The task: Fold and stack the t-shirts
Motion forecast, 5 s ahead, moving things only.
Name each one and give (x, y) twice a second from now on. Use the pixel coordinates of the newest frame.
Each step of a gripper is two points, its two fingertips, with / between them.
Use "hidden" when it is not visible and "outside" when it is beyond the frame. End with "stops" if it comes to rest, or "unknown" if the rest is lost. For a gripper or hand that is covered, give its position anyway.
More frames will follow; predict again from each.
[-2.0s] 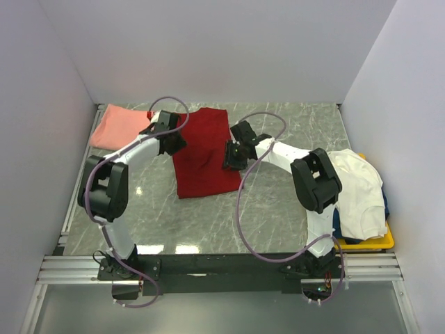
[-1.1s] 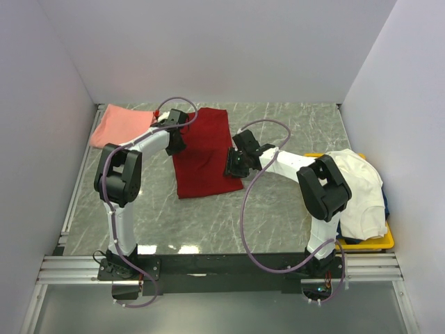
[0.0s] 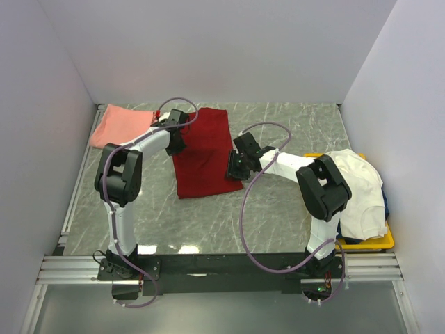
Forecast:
dark red t-shirt: (204, 153) (204, 153) (204, 153) (204, 153) (204, 153) (204, 153) (204, 153) (203, 154) (204, 155) (207, 159) (211, 164)
robot's left gripper: (176, 153)/(176, 153) (172, 153)/(172, 153) (165, 151)/(172, 147) (186, 182)/(186, 182) (188, 188)/(188, 188) (182, 193)/(184, 192) (185, 191)/(185, 191) (185, 196)/(185, 196) (181, 199)/(184, 196) (181, 207)/(186, 202) (181, 211)/(186, 207)
robot's right gripper: (226, 177)/(233, 179) (227, 178)/(234, 179) (226, 169)/(233, 171) (216, 154)/(223, 155) (221, 148)/(228, 150) (229, 148)/(236, 149) (241, 171)/(248, 173) (241, 184)/(245, 185) (243, 189)/(244, 189) (245, 197)/(245, 197) (249, 205)/(249, 205)

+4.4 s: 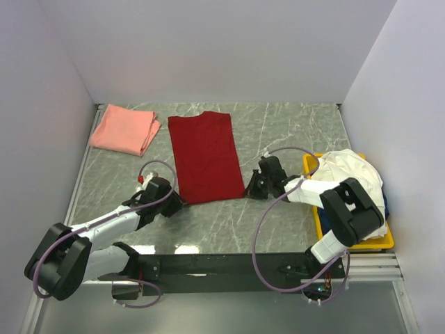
dark red t-shirt: (207, 158) (211, 163) (213, 168) (215, 174) (216, 175) (215, 167) (214, 156) (213, 151) stops
robot's left gripper: (181, 207)/(186, 202) (181, 210)/(186, 205) (185, 214)/(188, 211) (187, 219)/(187, 219) (185, 210)/(185, 210) (182, 175)/(182, 175) (182, 139)/(182, 139) (179, 137)/(182, 133) (172, 130)/(175, 126) (186, 131)/(187, 130) (183, 135)/(185, 133)
robot's right gripper: (244, 195)/(244, 195) (249, 205)/(249, 205) (249, 208)/(249, 208) (252, 216)/(252, 216) (257, 213)/(257, 213) (250, 171)/(250, 171) (245, 132)/(245, 132) (240, 121)/(249, 127) (240, 130)/(249, 134) (229, 150)/(236, 152) (234, 157)/(240, 159)

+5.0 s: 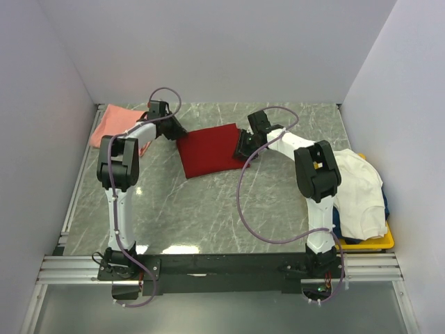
dark red t-shirt: (213, 150) (213, 150) (213, 150) (208, 148) (196, 143) (174, 137) (154, 131) (142, 125) (137, 121) (132, 118) (126, 125)
robot's left gripper: (183, 135)/(186, 133) (168, 132)/(176, 126) (169, 157)/(178, 151) (179, 162)/(186, 156) (180, 149)/(180, 149) (150, 120)/(150, 120) (135, 111)/(135, 111) (129, 100)/(129, 100) (124, 91)/(124, 91) (121, 90)/(121, 90) (100, 98)/(106, 99)
robot's right gripper: (234, 157)/(240, 159) (235, 149)/(242, 152) (237, 155)/(244, 158) (238, 164)/(246, 167) (240, 166)/(246, 168) (236, 172)/(243, 174) (234, 176)/(240, 177) (233, 174)/(239, 175) (232, 173)/(239, 174) (232, 174)/(239, 175) (230, 181)/(237, 181)

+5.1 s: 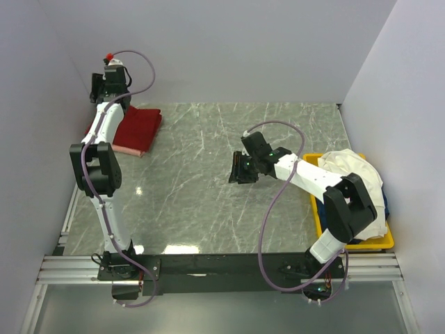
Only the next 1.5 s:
robot's left gripper: (92, 97)/(106, 98) (95, 104)/(116, 98) (127, 128)/(146, 114) (186, 167)/(209, 162)
robot's right gripper: (230, 181)/(237, 182) (229, 181)/(238, 181) (235, 176)/(244, 176) (252, 178)/(260, 179)

